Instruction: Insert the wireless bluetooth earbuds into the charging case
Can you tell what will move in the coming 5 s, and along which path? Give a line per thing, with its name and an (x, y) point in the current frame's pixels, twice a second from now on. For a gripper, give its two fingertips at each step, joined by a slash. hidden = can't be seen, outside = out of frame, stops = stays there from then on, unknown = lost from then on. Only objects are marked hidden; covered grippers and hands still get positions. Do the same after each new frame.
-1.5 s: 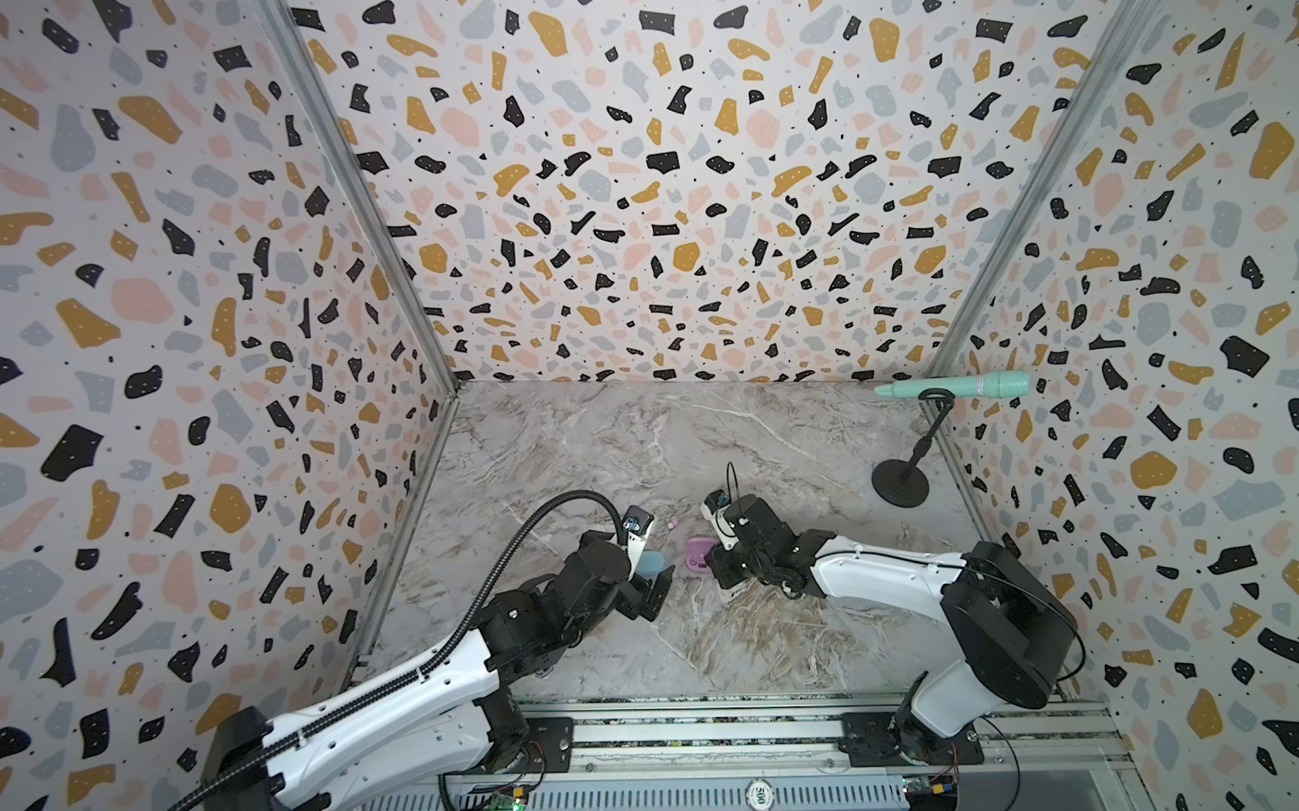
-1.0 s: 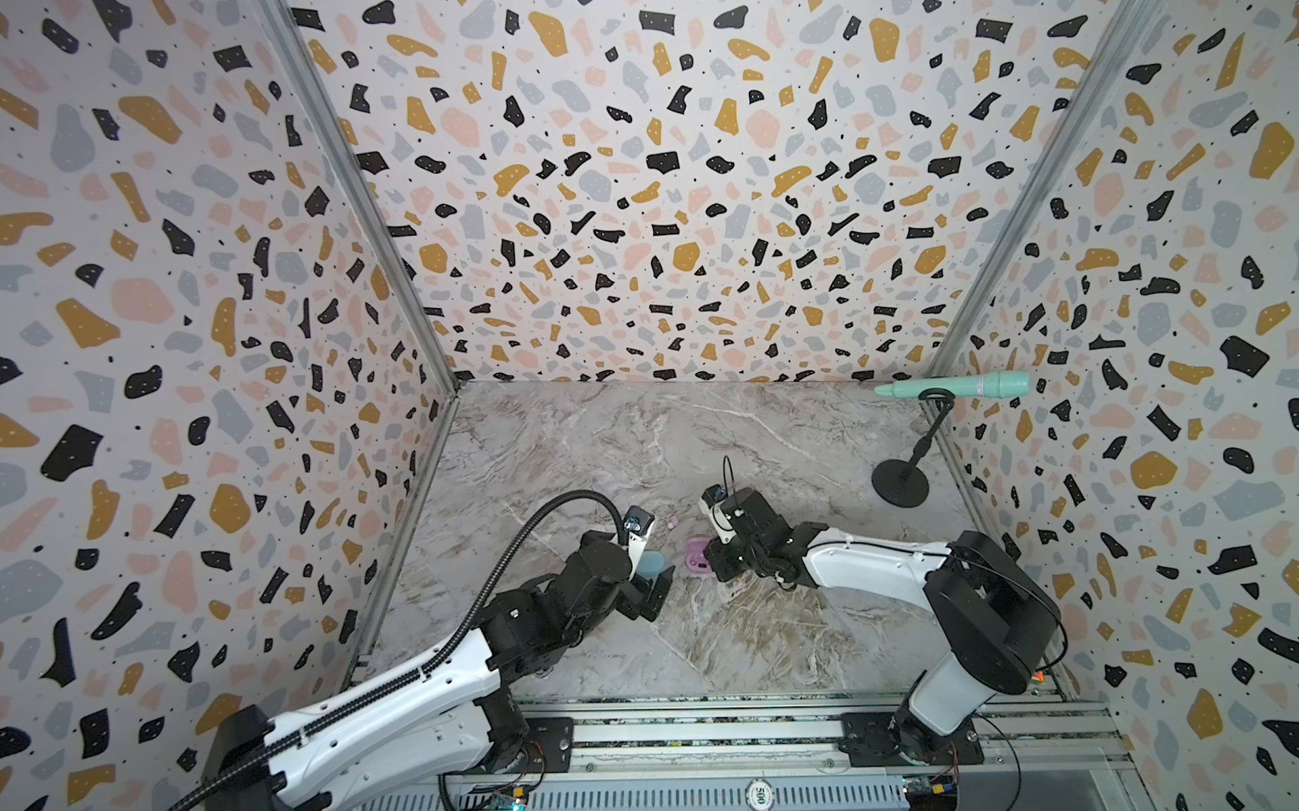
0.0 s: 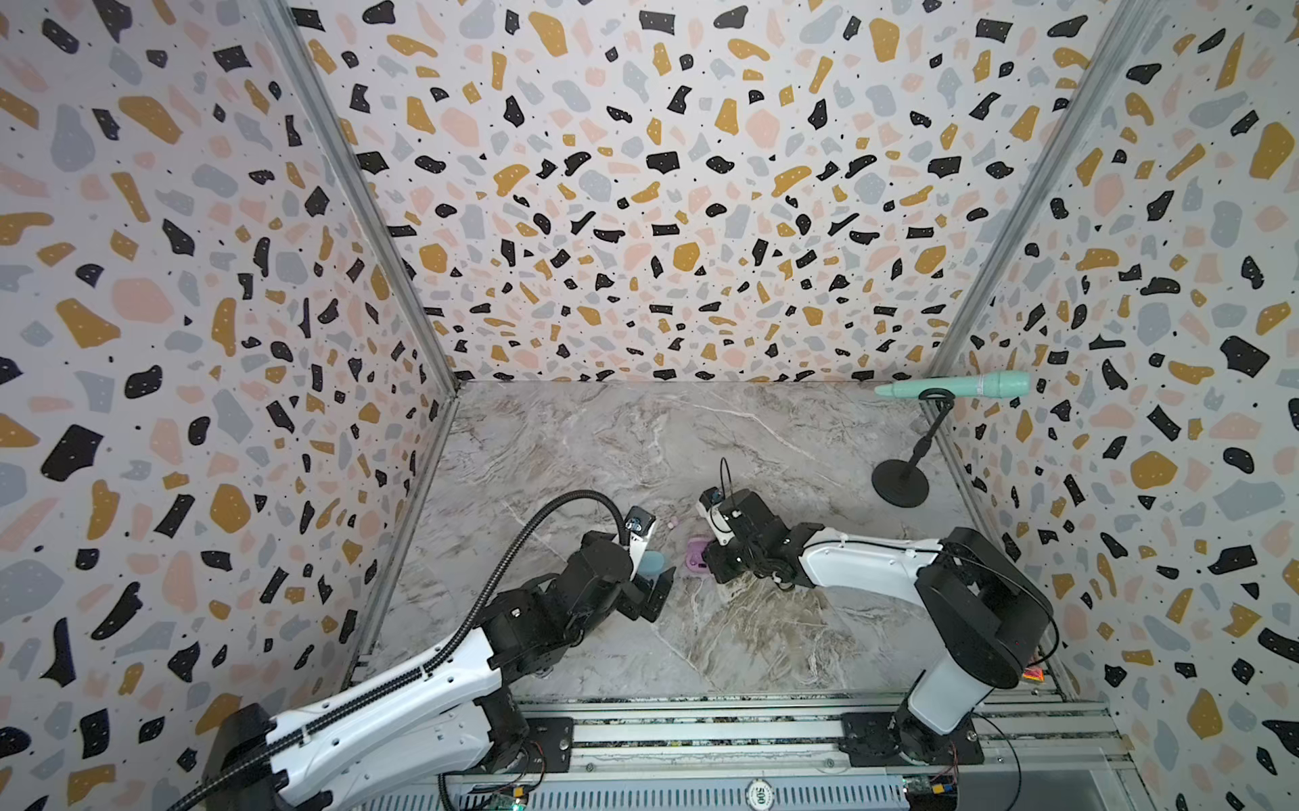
robot's left gripper: (622, 539)/(672, 571) (622, 539)/(673, 571) (623, 539)/(673, 572) (623, 539)/(673, 572) (623, 540)/(673, 572) (624, 540)/(674, 573) (619, 534)/(670, 566) (593, 520)/(650, 545) stops
robot's right gripper: (700, 555)/(705, 552) (699, 554)/(704, 552) (700, 558)/(705, 555) (699, 559)/(707, 555) (698, 560)/(709, 555) (699, 559)/(713, 553) (690, 559)/(714, 549) (668, 528)/(697, 525) (674, 508)/(692, 506) (671, 515)/(685, 512) (668, 514)/(680, 512)

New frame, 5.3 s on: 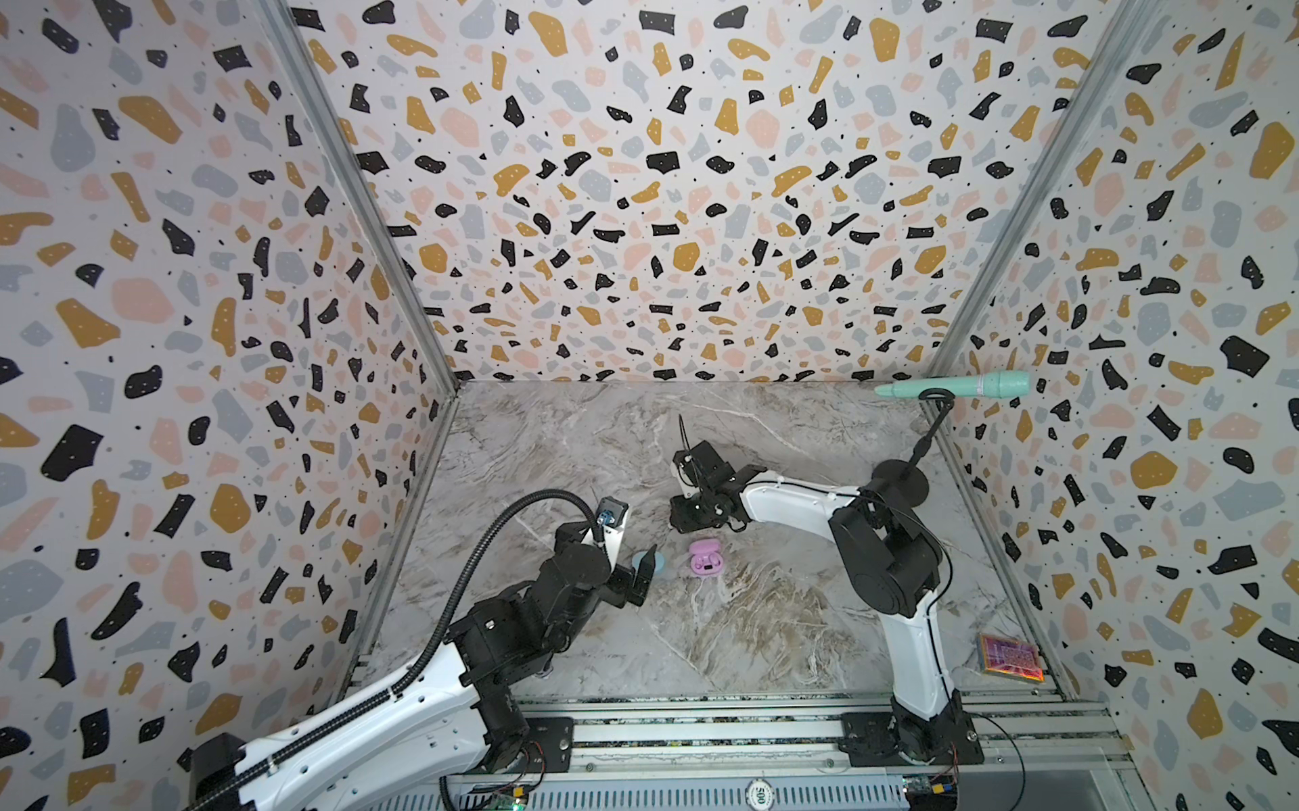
robot's left gripper: (597, 522)/(653, 548) (599, 524)/(655, 550) (601, 524)/(656, 551) (603, 525)/(658, 552) (604, 525)/(659, 553) (603, 525)/(658, 552) (603, 525)/(658, 552) (606, 526)/(660, 554) (626, 540)/(676, 573) stops
robot's right gripper: (667, 519)/(680, 517) (667, 518)/(676, 517) (664, 517)/(672, 515) (661, 516)/(669, 514) (661, 515)/(667, 514) (660, 514)/(666, 513) (662, 497)/(668, 497) (679, 504)/(685, 503) (693, 530)/(699, 529) (691, 556)/(698, 556) (693, 556)/(700, 556)

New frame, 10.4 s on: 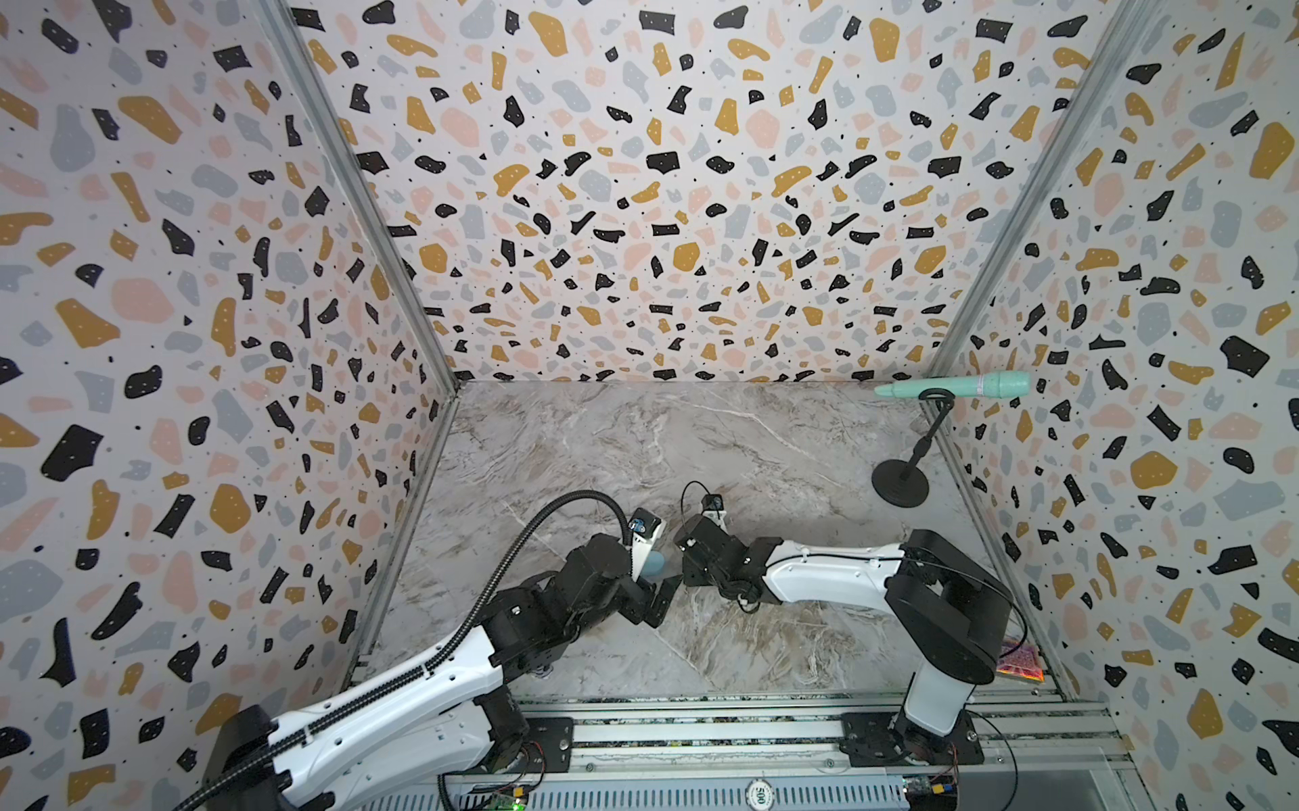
robot's right gripper: (688, 556)/(698, 557) (686, 555)/(697, 556) (684, 534)/(720, 536) (688, 521)/(729, 514) (682, 520)/(719, 509) (673, 531)/(706, 518) (667, 538)/(698, 524) (667, 549)/(698, 535) (667, 558)/(698, 544) (673, 536)/(706, 520) (722, 507)/(763, 490)

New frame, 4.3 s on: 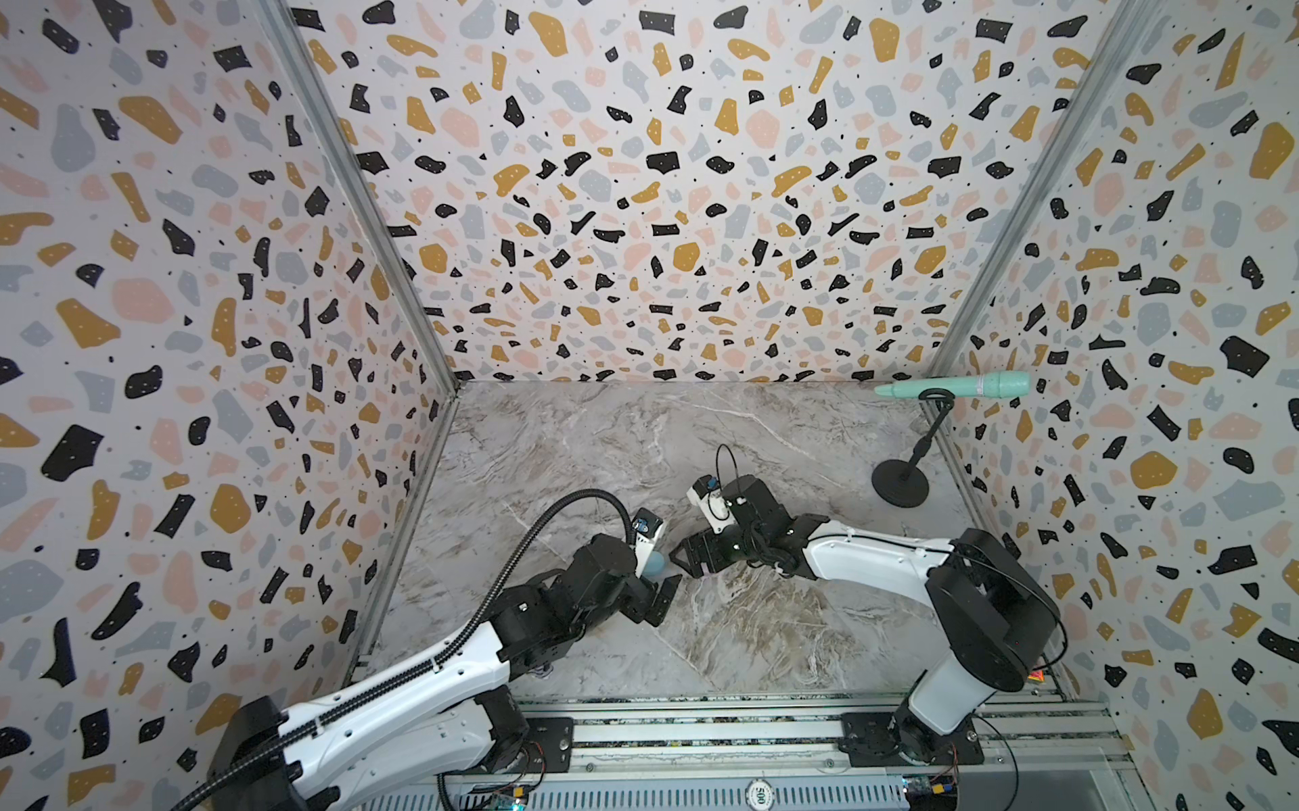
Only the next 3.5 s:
robot's left gripper: (630, 545)/(678, 578) (625, 541)/(674, 573) (577, 522)/(636, 539) (520, 522)/(585, 515) (481, 524)/(539, 505) (476, 520)/(530, 505) stops
robot's right gripper: (669, 553)/(701, 538) (694, 515)/(731, 496) (771, 510)/(817, 501) (851, 504)/(903, 513) (870, 507)/(922, 519) (854, 500)/(904, 504) stops

